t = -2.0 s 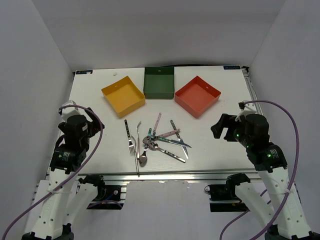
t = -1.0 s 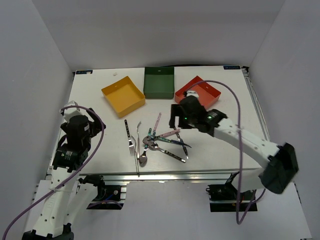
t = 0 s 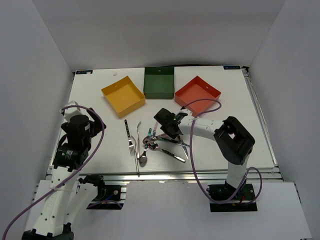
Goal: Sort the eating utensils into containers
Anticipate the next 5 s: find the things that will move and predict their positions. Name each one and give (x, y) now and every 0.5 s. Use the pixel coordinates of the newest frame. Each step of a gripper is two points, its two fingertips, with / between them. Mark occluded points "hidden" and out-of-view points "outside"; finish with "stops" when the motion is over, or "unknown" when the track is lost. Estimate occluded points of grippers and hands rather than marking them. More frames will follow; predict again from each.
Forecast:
pink-handled spoon: (161, 136) (160, 137) (155, 131) (188, 91) (197, 94) (197, 97) stops
black-handled spoon: (166, 152) (171, 154) (177, 157) (178, 157) (178, 157) (178, 157) (178, 157) (178, 157) (175, 156) (169, 126) (189, 100)
robot's right gripper: (166, 129)/(171, 133) (167, 132)/(168, 133) (162, 125)/(163, 126) (190, 80)/(191, 81) (198, 83)/(199, 84) (195, 83)/(202, 85) (166, 138)/(174, 131) (179, 162)/(186, 155) (177, 161)/(177, 161) (167, 130)/(168, 129) (193, 80)/(194, 80)

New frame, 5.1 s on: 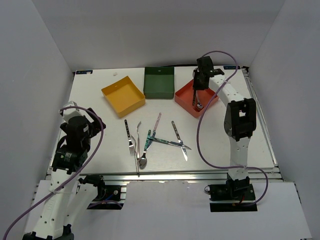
black-handled spoon: (194, 92) (194, 97) stops
green-handled spoon: (146, 150) (146, 150) (146, 150) (146, 150) (146, 150) (145, 150) (144, 146) (165, 117) (185, 100) (195, 99) (198, 98)
robot's right gripper: (195, 88)/(196, 89) (192, 90)/(203, 91) (171, 109)/(183, 105) (153, 131)/(163, 127) (143, 143)/(149, 143) (142, 142)/(146, 142) (144, 141)/(145, 141) (160, 106)/(161, 106) (199, 75)/(200, 75) (194, 85)/(205, 84) (171, 116)/(182, 111)

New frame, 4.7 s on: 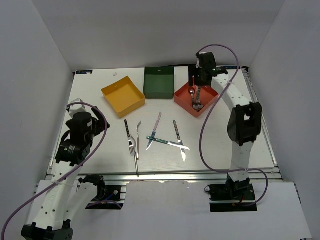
black-handled knife: (180, 141) (180, 141) (178, 134) (169, 106) (166, 79) (163, 77) (158, 82) hidden hidden (157, 83) hidden
green-handled knife: (169, 143) (169, 143) (166, 139) (162, 138) (161, 139) (161, 139) (161, 139) (161, 139) (161, 140) (158, 117) (154, 77)
robot's right gripper: (190, 85)/(202, 84) (172, 131)/(183, 127) (174, 127)/(174, 127) (163, 86)/(163, 86) (158, 62)/(158, 62) (157, 65)/(158, 64) (152, 73)/(162, 65) (148, 136)/(152, 126) (157, 138)/(159, 135) (154, 126)/(154, 126) (149, 63)/(150, 63)

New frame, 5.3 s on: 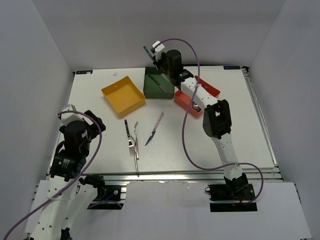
green-handled knife: (156, 64) (158, 72) (158, 81) (158, 85) stops
pink-handled knife: (154, 130) (154, 130) (154, 130) (154, 130) (154, 130) (154, 130) (154, 130) (162, 120) (172, 79) (168, 68) (163, 72)
robot's right gripper: (155, 63)/(156, 62) (156, 70)/(163, 65) (146, 72)/(160, 66) (165, 79)/(174, 76) (167, 94)/(177, 90) (153, 105)/(167, 107) (162, 118)/(167, 120) (165, 119)/(166, 119) (164, 61)/(165, 60) (163, 52)/(164, 51) (157, 58)/(158, 58)

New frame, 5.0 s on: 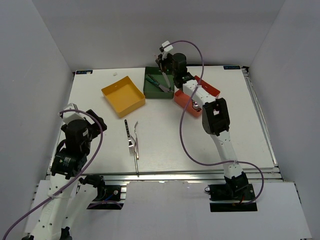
pink-handled knife: (163, 73) (158, 83) stops
black-handled fork: (129, 137) (129, 137) (129, 137) (129, 137) (129, 137) (130, 137) (127, 121) (122, 96) (122, 97) (130, 94) (130, 94)
robot's left gripper: (85, 127)/(101, 118) (85, 127)/(101, 119) (89, 128)/(105, 119) (113, 131)/(125, 125) (123, 133)/(129, 130) (127, 131)/(129, 130) (123, 115)/(125, 114) (121, 79)/(123, 80) (116, 80)/(128, 83) (114, 93)/(130, 87) (144, 152)/(155, 150)
robot's right gripper: (157, 59)/(158, 59) (153, 64)/(161, 59) (157, 81)/(170, 75) (171, 123)/(185, 120) (175, 131)/(188, 128) (174, 133)/(187, 130) (173, 133)/(186, 131) (171, 134)/(183, 131) (171, 135)/(183, 131) (175, 135)/(188, 131) (179, 141)/(192, 138)

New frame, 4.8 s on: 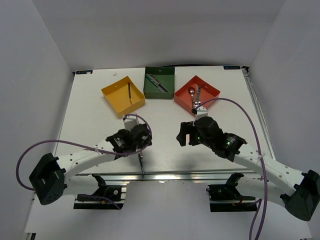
green-handled fork: (139, 157) hidden hidden hidden (131, 146) hidden hidden (122, 98) hidden (122, 98) (122, 98)
robot's left gripper: (133, 142)/(148, 138) (142, 156)/(153, 153) (133, 162)/(143, 159) (137, 161)/(141, 160) (131, 161)/(132, 161) (113, 109)/(114, 109) (118, 93)/(119, 93) (111, 88)/(125, 90) (121, 101)/(138, 97) (136, 142)/(145, 140) (139, 143)/(139, 143)

